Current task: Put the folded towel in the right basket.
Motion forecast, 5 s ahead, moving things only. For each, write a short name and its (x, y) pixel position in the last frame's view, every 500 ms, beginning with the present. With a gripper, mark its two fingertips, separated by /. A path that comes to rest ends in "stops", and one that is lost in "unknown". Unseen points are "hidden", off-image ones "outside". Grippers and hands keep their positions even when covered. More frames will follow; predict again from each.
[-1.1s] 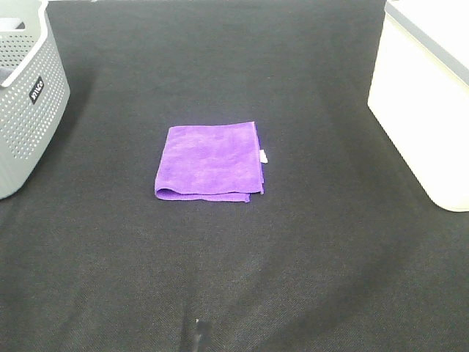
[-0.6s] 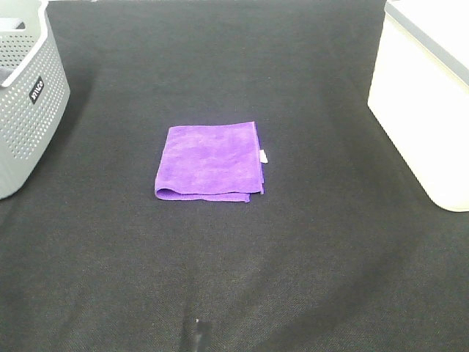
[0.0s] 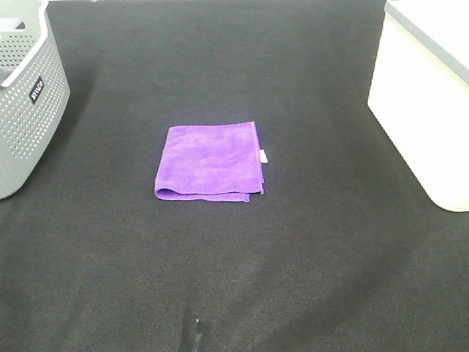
black robot gripper: outside outside outside outside outside outside outside (290, 54)/(347, 81) (244, 113)/(291, 140) (239, 136)/(283, 158) (215, 138)/(259, 157)

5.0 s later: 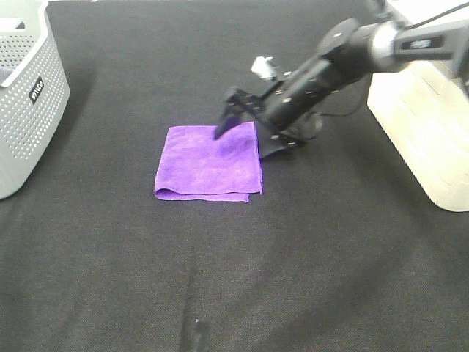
folded purple towel: (210, 162) (203, 164) (294, 117) (392, 65) (464, 28) hidden hidden hidden hidden hidden hidden
black robot gripper: (215, 138)/(259, 157) (201, 163)/(212, 160) outside outside outside outside outside outside outside outside outside

